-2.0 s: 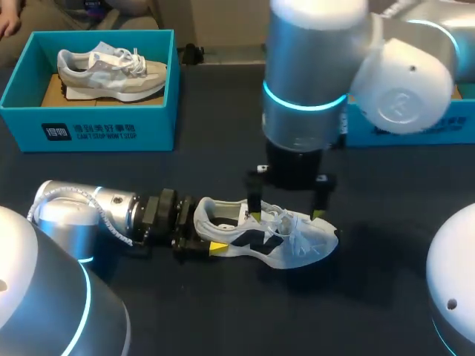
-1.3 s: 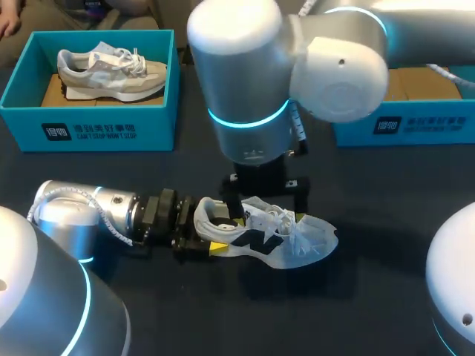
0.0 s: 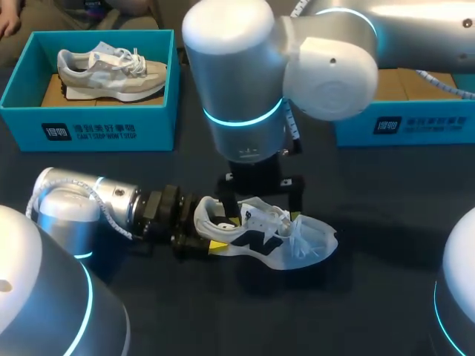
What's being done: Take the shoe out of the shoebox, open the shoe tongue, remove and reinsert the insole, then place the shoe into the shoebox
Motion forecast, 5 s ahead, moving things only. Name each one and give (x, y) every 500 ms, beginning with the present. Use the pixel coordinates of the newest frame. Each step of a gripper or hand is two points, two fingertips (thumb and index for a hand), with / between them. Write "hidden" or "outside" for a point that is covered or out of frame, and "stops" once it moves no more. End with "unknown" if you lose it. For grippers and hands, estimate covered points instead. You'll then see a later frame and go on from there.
robot's right gripper: (243, 224)/(289, 220) (240, 224)/(286, 219) (233, 219)/(278, 213) (224, 219)/(267, 211) (226, 222)/(267, 210) (234, 222)/(272, 209) (240, 226)/(278, 213) (250, 223)/(289, 213) (268, 216)/(295, 214) (268, 214)/(292, 217) (274, 218)/(277, 219)

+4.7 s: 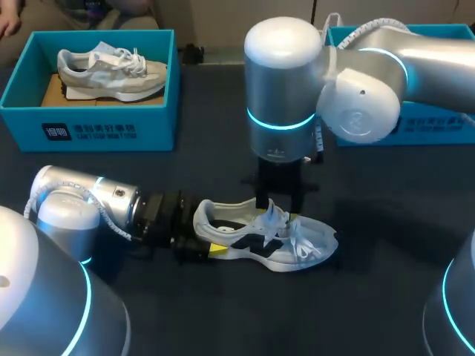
robot's right gripper: (268, 217)/(289, 220) (274, 218)/(275, 218) (300, 220)/(301, 220) (319, 228)/(320, 228) (307, 230)/(327, 234) (290, 210)/(330, 210) (258, 199)/(288, 187) (248, 196)/(250, 195) (236, 198)/(236, 198) (230, 210)/(230, 210) (231, 213)/(231, 213)

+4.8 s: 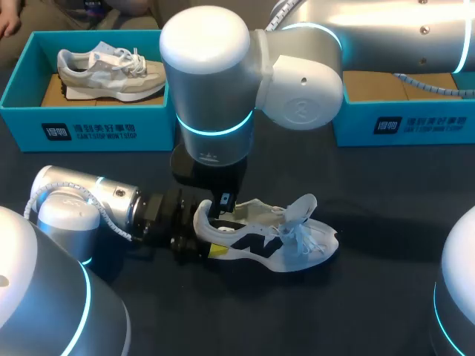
black insole: (263, 240) (263, 240) (263, 240) (263, 240) (263, 240) (263, 240) (262, 239) (262, 239) (262, 238) (261, 234) (258, 230)
human hand on the left: (7, 34)/(1, 37) (7, 34)/(1, 37) (7, 34)/(1, 37) (7, 34)/(1, 37) (7, 34)/(1, 37) (7, 34)/(1, 37) (7, 34)/(1, 37) (7, 34)/(1, 37) (14, 39)/(5, 51) (33, 34)/(25, 44) (36, 27)/(28, 38)
human hand on the right: outside outside outside outside outside outside outside outside outside (64, 5)/(62, 22) (51, 16)/(53, 27)
robot's right gripper: (230, 212)/(230, 212) (226, 219)/(226, 219) (232, 225)/(232, 225) (246, 224)/(246, 224) (260, 229)/(260, 228) (260, 238)/(264, 225) (258, 248)/(262, 239) (258, 250)/(259, 248) (258, 244)/(259, 242) (262, 234)/(262, 232) (254, 225)/(254, 223)

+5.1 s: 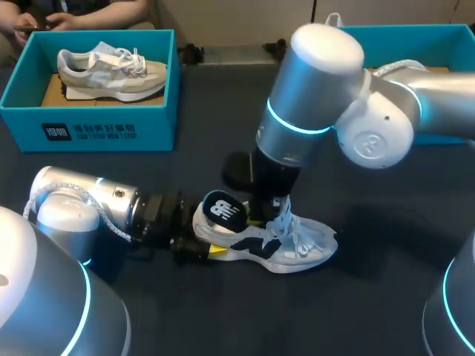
black insole: (257, 229) (248, 225) stops
human hand on the left: (36, 25)/(28, 36) (39, 14)/(29, 31) (41, 13)/(30, 30) (42, 11)/(31, 29) stops
robot's right gripper: (251, 224)/(251, 222) (245, 229)/(245, 210) (242, 228)/(242, 197) (236, 223)/(237, 193) (235, 208)/(235, 187) (234, 212)/(232, 198) (231, 209)/(228, 200) (228, 211)/(225, 206) (228, 216)/(227, 213) (229, 219)/(226, 213) (226, 220)/(225, 219)

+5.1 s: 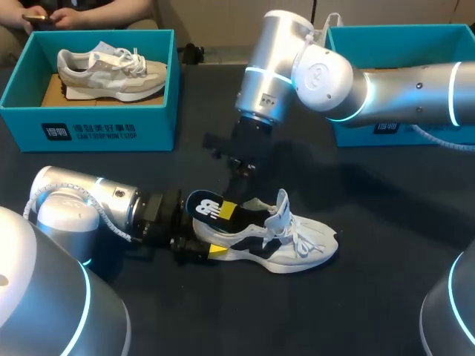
black insole: (246, 222) (240, 219) (240, 219) (240, 219) (236, 214) (228, 207) (219, 193) (213, 177) (205, 156) (193, 131) (209, 126)
robot's right gripper: (224, 220)/(224, 219) (218, 218)/(216, 215) (225, 223)/(220, 217) (224, 227)/(221, 223) (222, 222)/(222, 221) (205, 205)/(205, 204) (205, 203)/(205, 202) (190, 171)/(189, 170) (182, 160)/(181, 159) (175, 129)/(174, 128) (186, 110)/(185, 110)

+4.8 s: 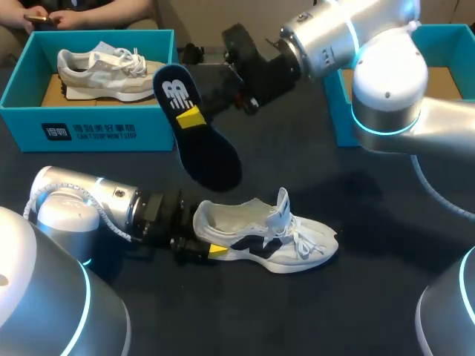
black insole: (199, 131) (222, 121) (239, 128) (274, 136) (292, 147) (311, 158) (317, 160) stops
robot's left gripper: (232, 221)/(227, 249) (232, 221)/(227, 249) (232, 221)/(227, 249) (232, 221)/(227, 249) (232, 221)/(227, 249) (232, 221)/(227, 249) (232, 222)/(227, 250) (225, 218)/(219, 249) (212, 213)/(207, 244) (207, 210)/(203, 242) (202, 209)/(194, 242)
robot's right gripper: (178, 124)/(178, 123) (207, 113)/(206, 112) (219, 112)/(219, 111) (261, 118)/(261, 118) (278, 120)/(278, 119) (300, 138)/(299, 137) (307, 142)/(306, 141) stops

